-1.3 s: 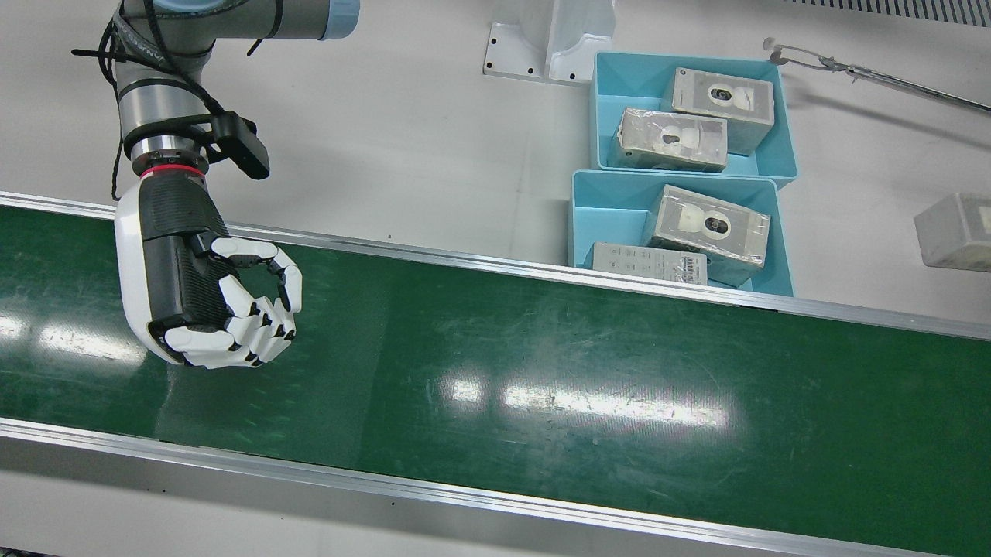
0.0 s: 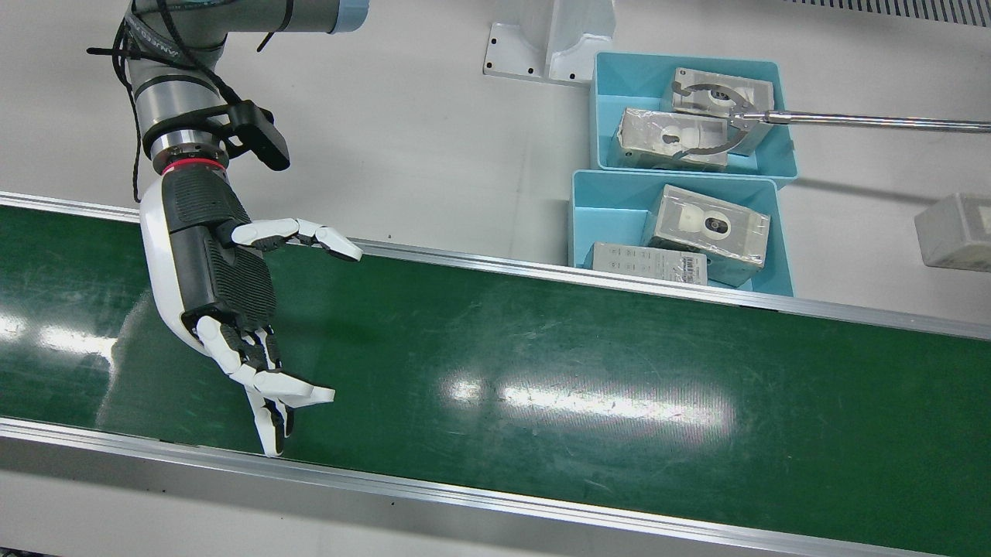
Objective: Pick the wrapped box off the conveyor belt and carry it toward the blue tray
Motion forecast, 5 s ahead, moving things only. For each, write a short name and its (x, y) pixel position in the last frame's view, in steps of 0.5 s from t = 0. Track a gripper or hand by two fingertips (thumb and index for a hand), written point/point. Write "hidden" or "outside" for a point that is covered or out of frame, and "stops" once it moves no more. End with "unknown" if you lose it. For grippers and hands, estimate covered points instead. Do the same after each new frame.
metal reacher claw: (675, 88)/(675, 156) (670, 91)/(670, 160) (665, 95)/(665, 164) (661, 98)/(660, 167) (659, 102)/(654, 163) (657, 106)/(647, 160) (666, 52)/(659, 91) (661, 56)/(655, 99) (650, 84)/(646, 136) (641, 108)/(638, 168) (637, 113)/(638, 167)
white five-fingered robot hand: (361, 255)/(333, 395) (341, 238)/(308, 390) (321, 220)/(283, 386) (301, 201)/(258, 377) (278, 175)/(230, 350) (255, 148)/(202, 323) (217, 134)/(148, 315) (267, 158)/(205, 315) (344, 192)/(299, 315) (408, 216)/(379, 319) (394, 183)/(380, 340)

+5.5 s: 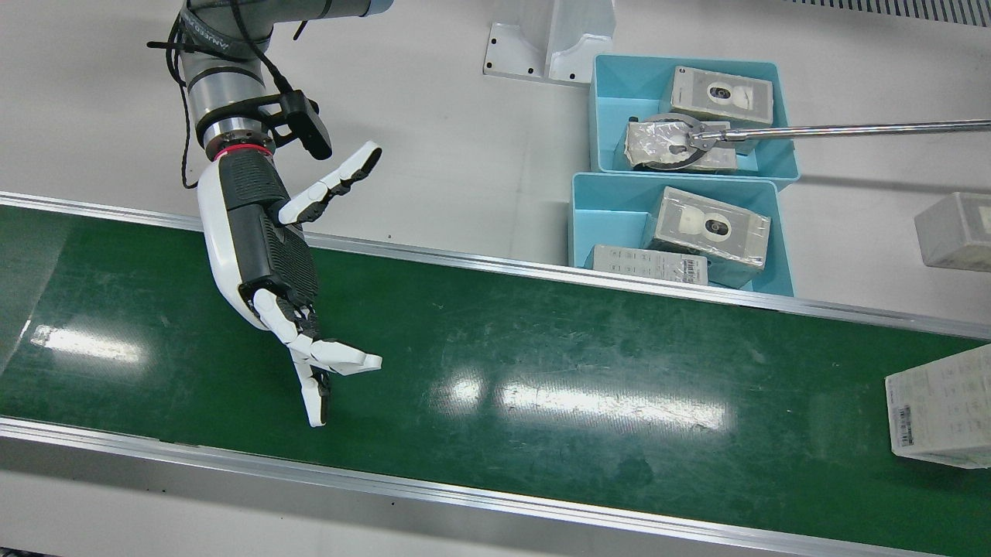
large white wrapped box: (960, 405) (938, 400) (916, 396) (893, 391) (866, 387) (839, 383) (815, 379) (783, 374) (744, 369) (710, 364) (680, 360)
shiny grey wrapped box: (677, 147) (684, 147) (691, 147) (695, 147) (686, 147) (687, 142) (715, 114) hidden hidden hidden (979, 220)
metal reacher claw: (633, 119)/(638, 166) (664, 116)/(671, 169) (694, 113)/(704, 172) (717, 112)/(728, 175) (709, 123)/(713, 175) (708, 115)/(707, 171) (730, 86)/(727, 140) outside outside outside outside
white five-fingered robot hand: (379, 147)/(381, 362) (381, 143)/(377, 346) (383, 138)/(372, 330) (382, 134)/(366, 317) (373, 133)/(355, 314) (378, 137)/(361, 313) (397, 167)/(372, 313) (423, 207)/(394, 338) (451, 247)/(422, 385) (478, 265)/(452, 404) (505, 266)/(484, 401)

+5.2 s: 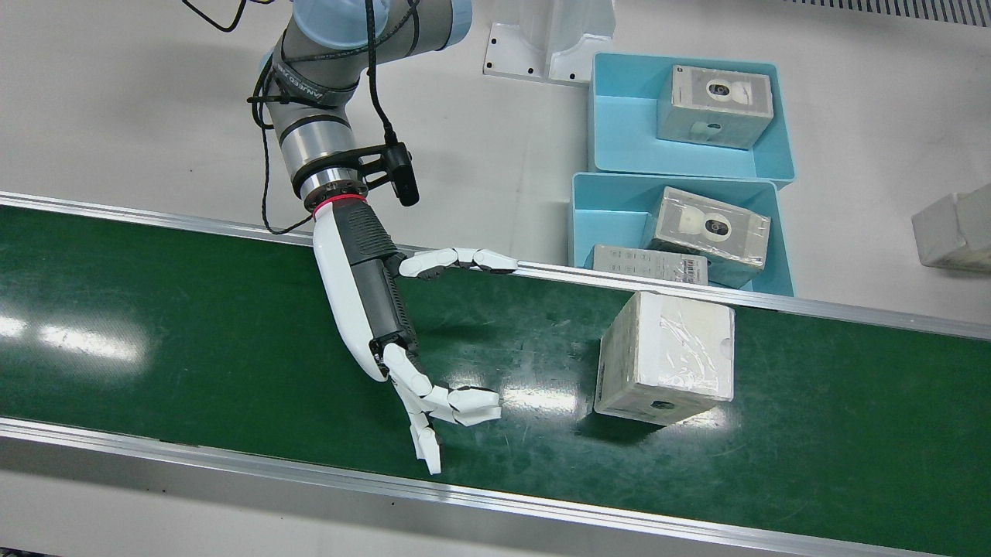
large white wrapped box: (666, 357) (630, 353) (593, 348) (563, 342) (534, 336) (513, 327) (510, 315) (592, 234) (677, 151) (713, 161) (726, 157)
grey wrapped box: (715, 105) (715, 105) (715, 105) (710, 108) (706, 111) (703, 114) (708, 117) (817, 104) (930, 90) hidden hidden
metal reacher claw: outside outside (759, 79)/(763, 144) (734, 71)/(736, 134) (711, 66)/(709, 127) (696, 74)/(693, 136) (703, 77)/(695, 133) outside outside outside outside
white five-fingered robot hand: (517, 266)/(499, 399) (526, 267)/(512, 393) (536, 268)/(525, 387) (537, 271)/(527, 388) (537, 273)/(528, 385) (527, 266)/(530, 367) (497, 245)/(515, 331) (576, 170)/(595, 256) (659, 92)/(679, 180) (694, 105)/(723, 187) (686, 124)/(717, 195)

